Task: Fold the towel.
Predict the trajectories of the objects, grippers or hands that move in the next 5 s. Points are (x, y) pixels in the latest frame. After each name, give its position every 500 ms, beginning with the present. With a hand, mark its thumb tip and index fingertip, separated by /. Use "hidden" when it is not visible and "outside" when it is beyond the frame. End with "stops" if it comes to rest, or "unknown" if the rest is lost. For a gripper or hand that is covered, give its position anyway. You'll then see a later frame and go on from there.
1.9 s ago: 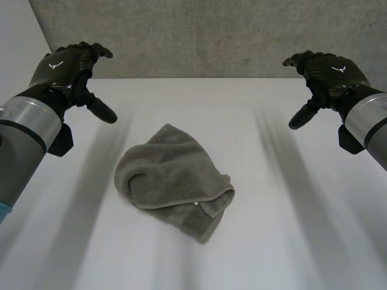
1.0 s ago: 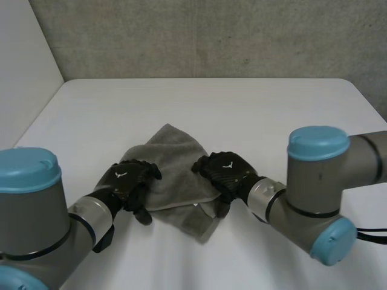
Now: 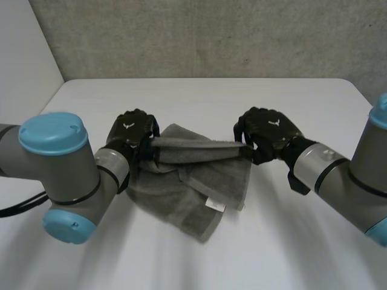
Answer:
gray towel: (189, 175) (197, 27) (183, 160) (187, 157) (197, 155) (206, 92) (215, 30) (209, 143) (215, 145) (218, 141) (221, 138)
left five-fingered robot hand: (149, 157)/(157, 138) outside (155, 181)/(166, 158) (155, 192)/(170, 170) (147, 191)/(154, 169) outside outside (128, 179)/(143, 158) (134, 182)/(138, 161) (136, 178)/(141, 158) (138, 174)/(144, 155)
right five-fingered robot hand: (244, 152)/(238, 141) outside (254, 159)/(245, 149) (273, 143)/(267, 133) (288, 140)/(282, 132) outside outside (296, 143)/(289, 135) (310, 138)/(304, 130) (324, 125)/(319, 118) (339, 112)/(334, 105)

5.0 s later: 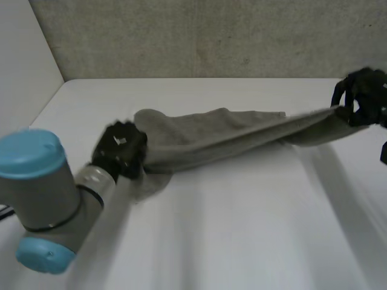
gray towel: (221, 138) (223, 145) (224, 148) (224, 149) (221, 150) (218, 160) (216, 155) (216, 145) (219, 106) (215, 60) (217, 101)
left five-fingered robot hand: (138, 174)/(144, 155) (111, 173)/(123, 141) (111, 187)/(122, 149) (122, 183)/(128, 162) (92, 144)/(97, 126) (93, 162)/(98, 145) (89, 160)/(95, 143) (90, 147)/(94, 130) (100, 91)/(102, 74) (83, 49)/(90, 27) (63, 55)/(69, 37)
right five-fingered robot hand: (339, 112)/(334, 105) (329, 122)/(324, 115) (322, 128)/(317, 122) (319, 134)/(314, 127) (317, 150)/(310, 143) (314, 186)/(303, 175) (323, 176)/(312, 165) (327, 151)/(316, 140) (315, 72)/(305, 59) (328, 44)/(320, 26) (349, 55)/(341, 44)

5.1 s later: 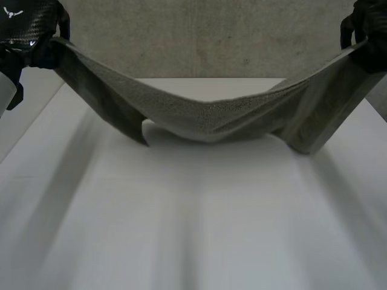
gray towel: (218, 109) (212, 111) (207, 114) (212, 138) (212, 147) (210, 150) stops
left five-fingered robot hand: (59, 56)/(65, 39) (73, 76)/(78, 62) (86, 97)/(91, 84) (68, 109)/(73, 95) (92, 126)/(98, 115) (102, 132)/(108, 118) (103, 134)/(112, 104) (103, 141)/(113, 101) (112, 167)/(122, 144) (97, 167)/(109, 142) (106, 170)/(117, 149)
right five-fingered robot hand: (353, 57)/(345, 47) (333, 80)/(325, 70) (312, 103)/(304, 93) (342, 110)/(332, 101) (318, 121)/(309, 111) (303, 126)/(293, 114) (305, 121)/(294, 93) (313, 128)/(300, 86) (314, 172)/(305, 156) (328, 178)/(314, 147) (323, 179)/(312, 151)

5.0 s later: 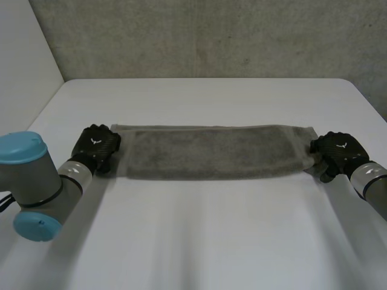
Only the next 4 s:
gray towel: (210, 152) (210, 153) (211, 155) (213, 157) (215, 160) (213, 159) (212, 157) (218, 160) (225, 164)
left five-fingered robot hand: (106, 170)/(117, 149) (104, 172)/(113, 154) (103, 168)/(112, 147) (104, 162)/(113, 131) (105, 156)/(114, 115) (133, 157)/(140, 118) (162, 158)/(166, 120) (157, 159)/(161, 119) (146, 159)/(151, 118)
right five-fingered robot hand: (323, 179)/(312, 151) (320, 173)/(311, 155) (287, 170)/(275, 155) (234, 171)/(217, 151) (181, 172)/(159, 147) (222, 183)/(201, 153) (263, 195)/(243, 158) (284, 193)/(266, 164) (296, 188)/(281, 168)

